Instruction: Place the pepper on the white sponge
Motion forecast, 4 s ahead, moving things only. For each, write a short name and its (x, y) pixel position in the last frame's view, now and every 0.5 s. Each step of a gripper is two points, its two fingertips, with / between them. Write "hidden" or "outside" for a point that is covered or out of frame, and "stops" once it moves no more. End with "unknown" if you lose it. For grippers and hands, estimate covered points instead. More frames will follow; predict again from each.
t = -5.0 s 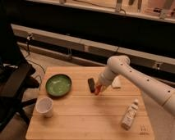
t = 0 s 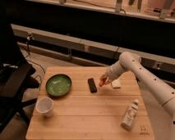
small red pepper: (102, 82) (105, 81) (107, 80) (110, 80) (112, 79) (111, 78) (112, 78) (113, 78) (114, 78)
robot's right gripper: (104, 82)/(102, 80) (108, 81)/(106, 79) (112, 81)/(110, 78) (113, 80)/(111, 78) (113, 80)/(111, 78) (113, 80)/(111, 78) (113, 80)/(111, 77) (115, 81)/(111, 76) (119, 84)/(111, 73)

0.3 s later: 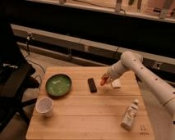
small red pepper: (104, 81) (106, 80) (109, 80) (111, 79) (111, 79) (112, 78) (113, 78) (114, 78) (114, 78)
robot's right gripper: (106, 82)/(104, 80) (111, 81)/(109, 79) (113, 81)/(112, 78) (113, 80)/(111, 78) (113, 80)/(111, 78) (113, 80)/(111, 77) (113, 80)/(111, 77) (118, 83)/(111, 74) (119, 85)/(111, 74)

